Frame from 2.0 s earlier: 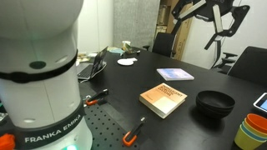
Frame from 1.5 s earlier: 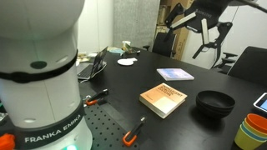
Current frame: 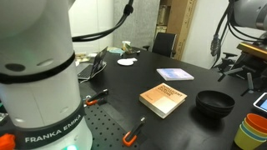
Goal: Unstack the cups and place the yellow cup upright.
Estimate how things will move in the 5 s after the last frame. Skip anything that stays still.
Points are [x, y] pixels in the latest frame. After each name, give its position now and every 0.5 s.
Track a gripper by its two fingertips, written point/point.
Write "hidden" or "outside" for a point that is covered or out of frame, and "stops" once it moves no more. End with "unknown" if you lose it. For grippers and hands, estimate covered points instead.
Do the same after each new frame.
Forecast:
orange cup: [255, 127] [255, 127] [255, 127] [255, 127] [255, 127] [255, 127] [260, 129] [265, 128] [264, 122] [257, 111] [250, 100]
yellow cup: [253, 132] [253, 132] [253, 132] [253, 132] [253, 132] [253, 132] [257, 133] [261, 135] [262, 136] stops
blue cup: [251, 135] [251, 135] [251, 135] [251, 135] [251, 135] [251, 135] [254, 136] [257, 139] [259, 140] stops
yellow cup: [248, 139] [248, 139] [248, 139] [248, 139] [248, 139] [248, 139] [251, 140] [254, 142] [256, 144] stops
gripper: [242, 96]/[220, 82] [253, 104]/[231, 91] [265, 118]/[242, 101] [263, 123]/[241, 107] [254, 120]/[245, 113] [252, 118]/[250, 116] [255, 119]/[253, 117] [261, 118]/[258, 117] outside outside [248, 89]/[246, 88]

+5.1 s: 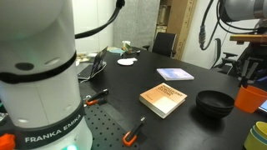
orange cup: [249, 99] [222, 103] [210, 111] [204, 115] [200, 118] [198, 119] stops
gripper: [244, 89]/[242, 88] [217, 94]/[215, 93] [205, 102]/[204, 101] [198, 106]/[197, 106] [195, 109]/[194, 109] [198, 111]/[192, 107] [215, 108]/[198, 99] [259, 110]/[232, 98] outside/[244, 111] outside/[247, 116] [265, 130]/[256, 124]

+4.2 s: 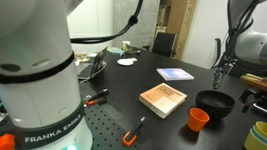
yellow cup: [262, 137] [265, 138] [265, 139] [265, 137] [265, 136] [265, 134] [265, 127] [263, 121] [244, 119] [228, 119] [224, 123]
blue cup: [260, 141] [262, 141] [265, 142] stops
yellow cup: [257, 144] [259, 145] [262, 145] [262, 145] stops
gripper: outside/[245, 114] outside/[250, 120] [264, 129]/[261, 127] [265, 128]/[262, 127] [265, 127]/[263, 126] outside/[265, 121] outside outside/[265, 109] [235, 110]/[233, 109] [221, 110]/[219, 109] [220, 114]/[218, 113]

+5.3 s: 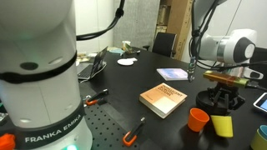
yellow cup: [222, 126] [220, 124] [223, 125] [227, 126] [233, 128] [239, 130] [243, 132] [244, 132] [245, 133] [240, 131] [233, 130]
yellow cup: [264, 144] [264, 144] [264, 144] [264, 144] [264, 144] [264, 144] [265, 144] [265, 142] [265, 135] [264, 139] [262, 141]
gripper: [225, 115]/[215, 111] [239, 115]/[217, 104] [265, 117]/[239, 104] outside/[247, 112] outside/[247, 117] outside/[252, 123] [265, 132]/[261, 129] [265, 131]/[264, 130] outside [262, 126]/[261, 125] [260, 128]/[258, 127]

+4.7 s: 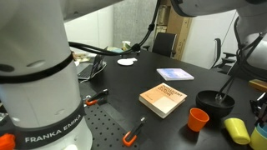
yellow cup: [237, 130] [231, 129] [226, 128] [226, 128] [226, 128] [228, 129] [232, 130] [237, 131] [241, 132] [245, 133] [247, 133]
blue cup: [265, 138] [264, 137] [263, 136] [265, 135] [265, 133] [265, 128] hidden hidden hidden hidden hidden
gripper: [260, 128]/[258, 127] [262, 129]/[256, 125] [265, 131]/[253, 123] [261, 127]/[259, 126] [264, 125]/[262, 123] outside outside outside outside outside outside/[257, 139]

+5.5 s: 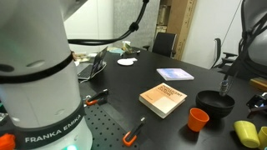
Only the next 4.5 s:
gripper: outside/[251, 120] [262, 122]/[242, 108] [263, 123]/[249, 112] [257, 124]/[246, 114] [257, 125]/[246, 117] [254, 127]/[244, 119] [254, 129]/[243, 122] [251, 131]/[244, 126] [248, 129]/[247, 128] [245, 123]/[244, 123]

